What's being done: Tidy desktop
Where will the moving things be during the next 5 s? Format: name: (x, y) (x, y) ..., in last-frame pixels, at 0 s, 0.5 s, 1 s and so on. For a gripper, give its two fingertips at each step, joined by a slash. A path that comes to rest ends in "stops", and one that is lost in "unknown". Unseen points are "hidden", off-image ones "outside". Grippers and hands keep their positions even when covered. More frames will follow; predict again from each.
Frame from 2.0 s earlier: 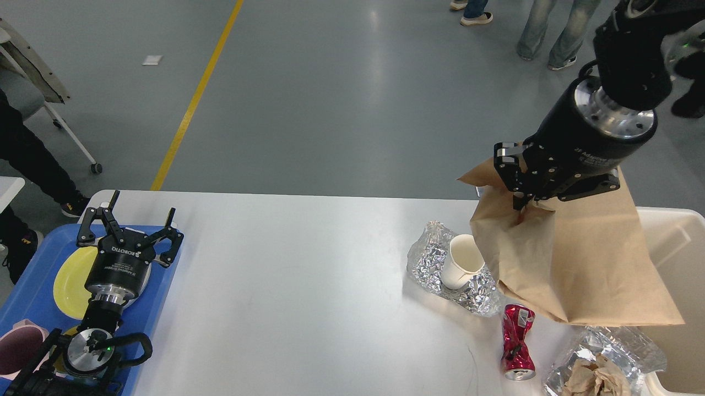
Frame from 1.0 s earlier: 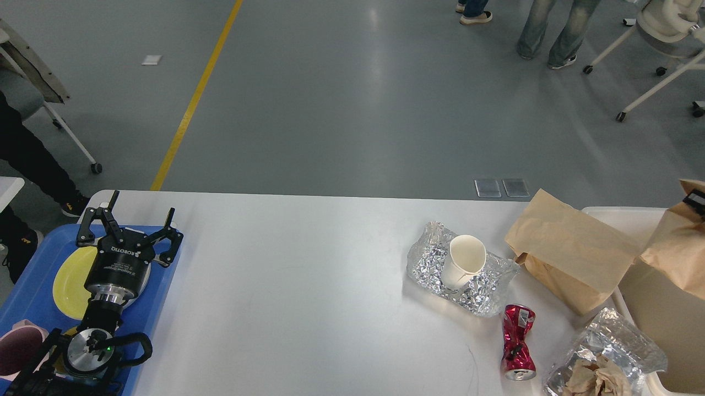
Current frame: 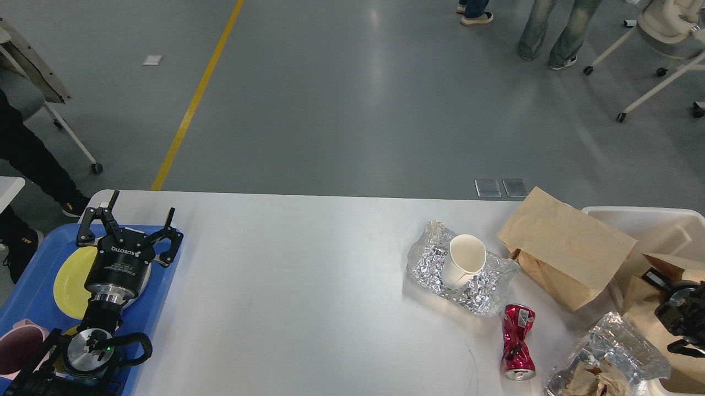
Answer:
large brown paper bag: (668, 314) (659, 332) stops
robot's right gripper: (653, 271)/(696, 302) (670, 262)/outside (666, 183)/outside (564, 139)/(622, 145) (486, 168)/(556, 167) (474, 191)/(541, 189) (544, 197)/(602, 211) (575, 236)/(623, 256) (586, 253)/(630, 277) (566, 264)/(597, 288) (572, 284)/(572, 284)

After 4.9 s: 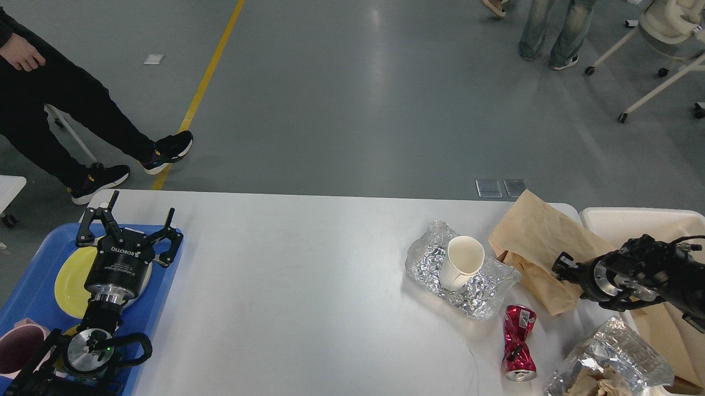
large brown paper bag: (657, 330) (657, 330) (657, 330) (657, 330) (657, 330) (657, 330) (654, 327) (648, 319) (642, 308) stops
brown paper bag: (552, 251) (556, 240) (589, 242) (625, 245) (653, 249) (685, 289) (689, 324) (677, 337) stops
robot's right gripper: (569, 286)/(569, 286) (575, 280)/(575, 280) (596, 257)/(596, 257) (627, 220)/(627, 220) (694, 178)/(694, 178) outside outside (669, 329)/(677, 334) (660, 289)/outside (643, 256)/(692, 283) (597, 203)/(665, 214)

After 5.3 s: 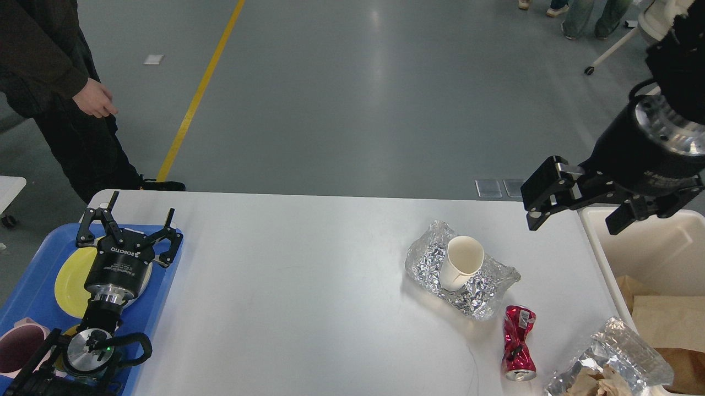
white paper cup: (460, 263) (460, 263) (461, 263) (461, 264) (458, 268) (459, 267) (486, 245) (544, 217) (604, 224) (652, 292) (671, 337)
robot's right gripper: (533, 225)/(606, 227) (512, 215)/(586, 210) (481, 226)/(534, 239) (460, 249)/(502, 265) (469, 268)/(469, 268) (469, 275)/(469, 275) (505, 249)/(505, 249) (565, 223)/(565, 223) (677, 217)/(677, 217) outside (685, 354)/(685, 354)

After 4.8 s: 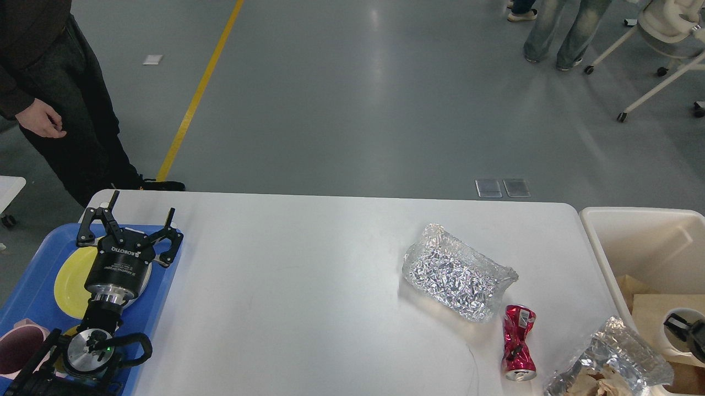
white paper cup: (681, 332) (657, 327) (635, 315) (631, 317) (628, 315) (628, 315) hidden hidden hidden hidden (628, 315)
crinkled foil sheet: (457, 274) (457, 274) (457, 274) (458, 275) (457, 274) (457, 274) (457, 274) (457, 274) (453, 288) (462, 292) (534, 241)
robot's right gripper: (694, 345)/(694, 345) (676, 323)/outside (684, 267)/outside (550, 201)/(606, 202) (477, 223)/(542, 211) (418, 235)/(464, 227) (403, 297)/(435, 276) (415, 298)/(430, 289) (417, 304)/(417, 304) (408, 301)/(408, 301) (462, 243)/(462, 243)

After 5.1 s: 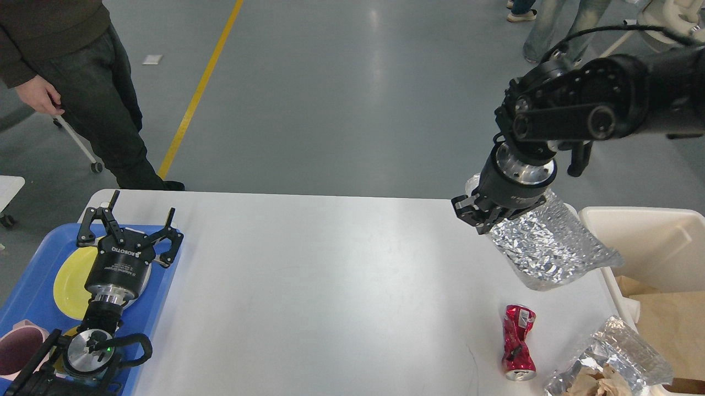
crinkled foil sheet: (542, 235) (606, 253) (669, 270) (698, 312) (675, 312) (656, 316) stops
robot's right gripper: (473, 236)/(473, 236) (536, 179)/(536, 179) (655, 192)/(655, 192) outside (650, 289)/(673, 298) (637, 276)/(685, 296) (614, 202)/(665, 215) (517, 173)/(576, 165) (510, 263)/(568, 259) (541, 278)/(592, 297) (566, 328)/(608, 355)

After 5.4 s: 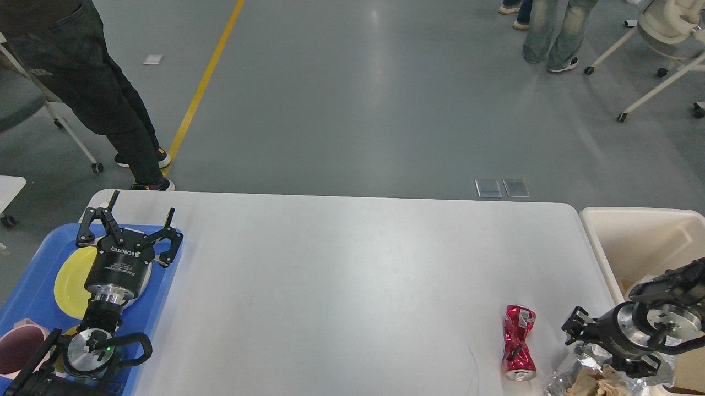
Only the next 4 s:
foil wrapper with crumpled brown paper: (607, 366) (616, 373) (615, 376) (622, 369) (647, 349) (674, 331) (682, 340) (688, 350) (679, 351)
robot's right gripper: (577, 348)/(594, 360) (574, 367)/(574, 367) (566, 370)/(566, 370) (577, 364)/(577, 364) (615, 290)/(615, 290) (635, 283)/(635, 283) (681, 277)/(681, 277) (683, 296)/(683, 296) (653, 300)/(691, 319)

